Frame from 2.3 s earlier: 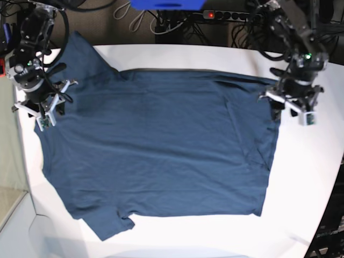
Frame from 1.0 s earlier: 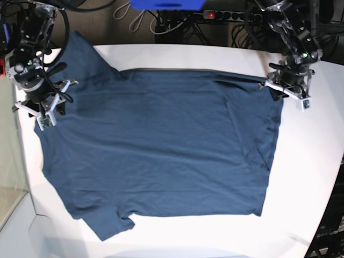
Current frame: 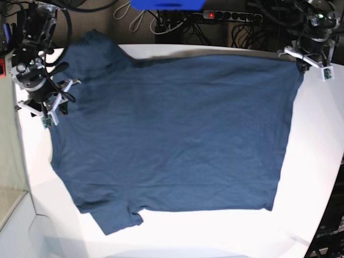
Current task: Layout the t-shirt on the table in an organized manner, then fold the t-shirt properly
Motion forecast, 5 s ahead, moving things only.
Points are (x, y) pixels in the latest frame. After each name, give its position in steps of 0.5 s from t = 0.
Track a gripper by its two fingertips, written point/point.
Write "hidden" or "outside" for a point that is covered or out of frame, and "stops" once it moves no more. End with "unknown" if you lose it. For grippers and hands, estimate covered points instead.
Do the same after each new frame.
robot's left gripper: (301, 71)/(300, 71) (295, 62)/(290, 63) (313, 60)/(295, 64) (313, 72)/(295, 77) (298, 71)/(280, 74) (288, 75)/(285, 75) (287, 75)/(286, 75) (288, 75)/(287, 75) (290, 75)/(289, 75) (299, 77)/(298, 77) (304, 97)/(303, 97)
robot's right gripper: (65, 115)/(54, 119) (68, 106)/(58, 110) (69, 96)/(56, 102) (69, 81)/(51, 88) (62, 81)/(44, 87) (65, 68)/(47, 74) (74, 56)/(56, 63) (84, 48)/(66, 54) (81, 52)/(74, 54) (72, 69)/(69, 70) (68, 85)/(65, 85)

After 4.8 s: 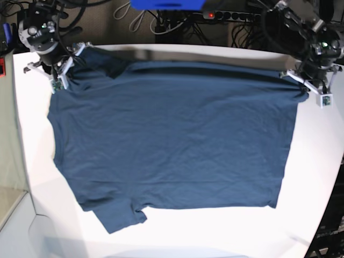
dark blue t-shirt: (167, 134) (165, 143) (165, 145) (166, 146) (166, 146) (166, 146) (166, 146) (166, 146) (166, 147) (166, 149) (167, 153)
robot's left gripper: (303, 90)/(302, 90) (299, 111)/(299, 111) (300, 125)/(299, 125) (298, 125)/(297, 125) (298, 124)/(297, 124) (298, 123)/(297, 124) (297, 124)/(297, 124) (297, 125)/(297, 125) (297, 124)/(296, 124) (298, 126)/(297, 127) (299, 133)/(298, 133)
robot's right gripper: (70, 77)/(67, 78) (67, 97)/(64, 98) (63, 115)/(60, 116) (77, 106)/(65, 110) (83, 106)/(68, 112) (85, 109)/(80, 111) (76, 123)/(75, 123) (84, 109)/(69, 115) (87, 106)/(76, 111) (76, 123)/(75, 123) (73, 139)/(73, 139)

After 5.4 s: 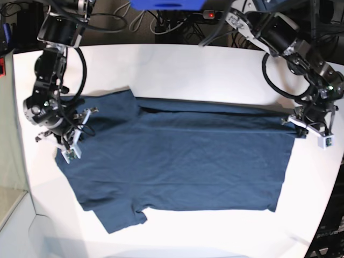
dark blue t-shirt: (168, 156) (168, 156) (168, 156) (168, 156) (168, 156) (169, 152) (169, 147) (169, 142) (170, 125) (169, 116) (169, 116)
robot's left gripper: (299, 133)/(298, 133) (311, 136)/(290, 141) (312, 118)/(291, 123) (303, 112)/(285, 117) (296, 114)/(291, 116) (293, 115)/(293, 115) (293, 114)/(292, 115) (298, 101)/(297, 101) (303, 79)/(302, 79) (301, 71)/(300, 71) (303, 67)/(293, 68)
robot's right gripper: (80, 139)/(80, 139) (79, 134)/(61, 141) (80, 118)/(62, 126) (76, 117)/(58, 124) (76, 117)/(59, 124) (61, 112)/(44, 117) (67, 102)/(56, 105) (55, 94)/(54, 94) (54, 70)/(53, 71) (55, 64)/(53, 65) (47, 63)/(32, 69)

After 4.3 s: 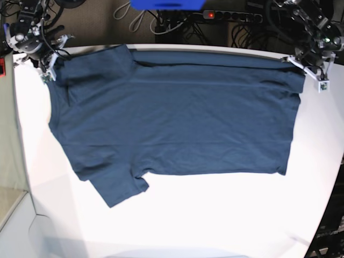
robot's left gripper: (301, 71)/(300, 71) (302, 70)/(295, 71) (312, 72)/(293, 73) (329, 130)/(310, 135) (308, 155)/(290, 157) (308, 154)/(290, 156) (297, 158)/(280, 161) (283, 164)/(267, 167) (286, 164)/(269, 167) (288, 160)/(275, 165) (279, 161)/(276, 162)
robot's right gripper: (55, 64)/(53, 65) (58, 60)/(46, 65) (46, 67)/(30, 73) (49, 140)/(33, 145) (81, 171)/(68, 175) (85, 168)/(72, 170) (82, 166)/(81, 166) (84, 165)/(83, 165) stops

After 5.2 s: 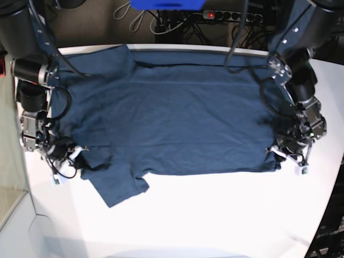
dark blue t-shirt: (169, 115) (167, 113) (168, 106) (171, 91) (170, 84) stops
robot's left gripper: (276, 159)/(276, 159) (282, 161)/(282, 161) (288, 145)/(287, 145) (304, 127)/(304, 127) (305, 109)/(305, 109) (306, 106)/(305, 106) (299, 93)/(299, 93) (301, 90)/(290, 89) (301, 87)/(290, 86) stops
robot's right gripper: (82, 165)/(81, 165) (68, 157)/(67, 157) (64, 149)/(63, 149) (55, 126)/(53, 127) (55, 104)/(54, 104) (61, 90)/(59, 91) (66, 80)/(64, 81) (65, 68)/(49, 81) (62, 113)/(45, 124) (85, 116)/(69, 124) (83, 120)/(82, 120)

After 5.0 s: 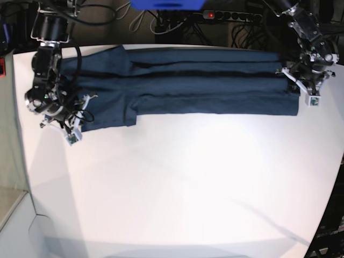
dark blue t-shirt: (170, 83) (170, 83) (170, 83) (170, 83) (170, 83) (170, 84) (170, 85) (170, 87) (169, 88) (156, 88) (139, 89)
robot's left gripper: (300, 85)/(289, 85) (300, 85)/(289, 85) (300, 86)/(290, 85) (300, 85)/(290, 85) (299, 85)/(289, 85) (302, 83)/(291, 83) (310, 83)/(288, 84) (287, 96)/(283, 97) (290, 93)/(288, 94) (227, 111)/(224, 110) (151, 91)/(149, 89)
robot's right gripper: (83, 120)/(82, 120) (69, 118)/(68, 118) (70, 96)/(69, 96) (50, 92)/(49, 93) (63, 105)/(53, 109) (84, 94)/(76, 98) stops

